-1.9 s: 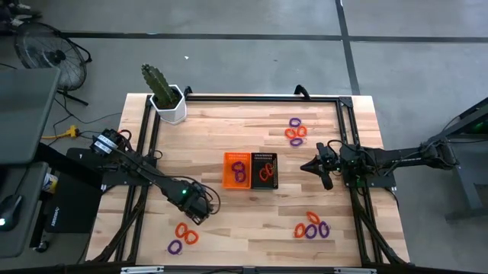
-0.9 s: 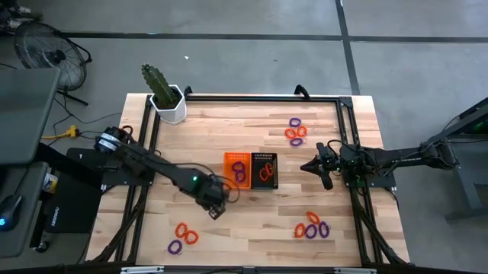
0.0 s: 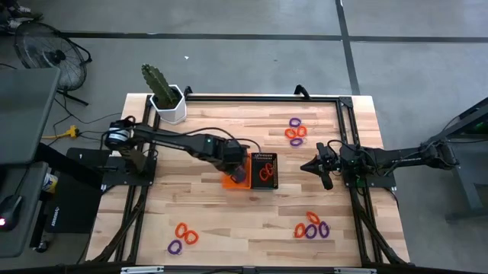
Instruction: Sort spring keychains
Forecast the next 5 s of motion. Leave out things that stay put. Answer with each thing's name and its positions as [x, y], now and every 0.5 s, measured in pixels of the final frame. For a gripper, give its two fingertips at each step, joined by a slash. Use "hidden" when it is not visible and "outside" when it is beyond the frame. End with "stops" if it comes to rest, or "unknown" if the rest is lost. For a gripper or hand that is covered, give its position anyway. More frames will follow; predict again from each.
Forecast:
robot's left gripper: [232, 166]/[233, 167] [233, 168]/[235, 170] [222, 170]/[226, 174] [200, 181]/[205, 184] [187, 203]/[192, 206] [171, 219]/[176, 221] [170, 228]/[175, 230] [174, 228]/[180, 230] [175, 229]/[180, 232] [178, 230]/[180, 231] [195, 215]/[195, 215]

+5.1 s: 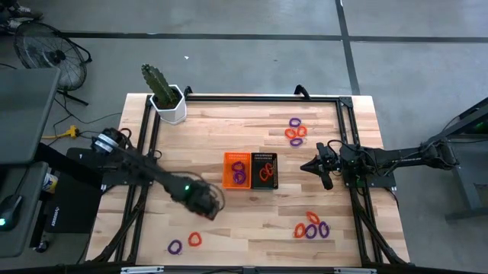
robot's left gripper: [200, 209]/[201, 209] [237, 184]/[237, 184] [259, 175]/[260, 175] [257, 170]/[259, 173] [247, 170]/[252, 177] [226, 175]/[232, 181] [192, 204]/[199, 208] [184, 221]/[190, 226] [187, 230]/[193, 236] [188, 231]/[193, 238] [189, 231]/[191, 233]

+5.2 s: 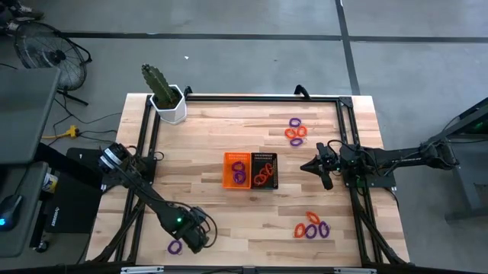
robot's left gripper: [190, 231]/[191, 232] [206, 219]/[207, 221] [238, 187]/[239, 188] [258, 167]/[259, 168] [258, 167]/[259, 169] [252, 169]/[256, 175] [216, 170]/[221, 176] [175, 203]/[181, 209] [171, 221]/[177, 227] [169, 232]/[176, 238] [166, 239]/[172, 245]

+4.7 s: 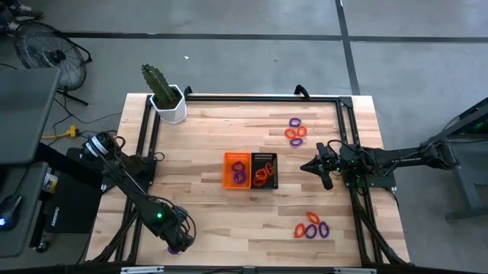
purple spring keychain: [175, 247] hidden hidden hidden hidden hidden hidden [239, 173] stops
robot's left gripper: [169, 236]/[175, 241] [167, 241]/[173, 246] [169, 242]/[173, 246] [175, 242]/[176, 243] [209, 218]/[210, 220] [229, 194]/[230, 195] [235, 170]/[236, 171] [235, 157]/[237, 162] [246, 155]/[248, 160] [231, 148]/[232, 153] [205, 148]/[205, 154]

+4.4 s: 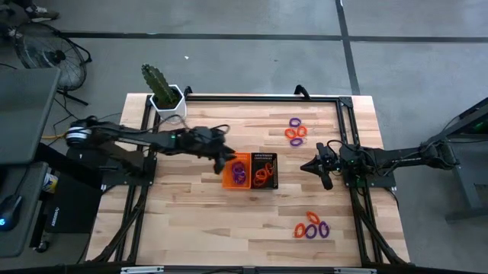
robot's left gripper: [236, 151]/[238, 156] [209, 146]/[210, 151] [197, 149]/[197, 155] [194, 153]/[193, 159] stops
robot's right gripper: [300, 168]/[300, 168] [300, 168]/[300, 168] [300, 168]/[300, 168] [300, 168]/[300, 168] [300, 168]/[300, 168] [300, 168]/[300, 168] [300, 168]/[300, 168] [300, 167]/[300, 167] [299, 155]/[299, 155] [287, 140]/[287, 140] [288, 131]/[290, 129]

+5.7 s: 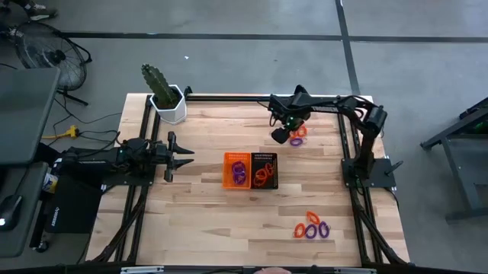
orange spring keychain: [291, 133] [291, 133] [290, 133] [289, 134] [289, 134] hidden hidden hidden [261, 162] stops
robot's right gripper: [285, 136]/[291, 130] [286, 136]/[293, 131] [282, 139]/[289, 135] [284, 139]/[286, 137] [284, 138]/[285, 137] [278, 138]/[278, 137] [268, 160]/[268, 159] [263, 167]/[263, 166] [262, 169]/[263, 167] [263, 163]/[264, 159] [291, 133]/[294, 131]

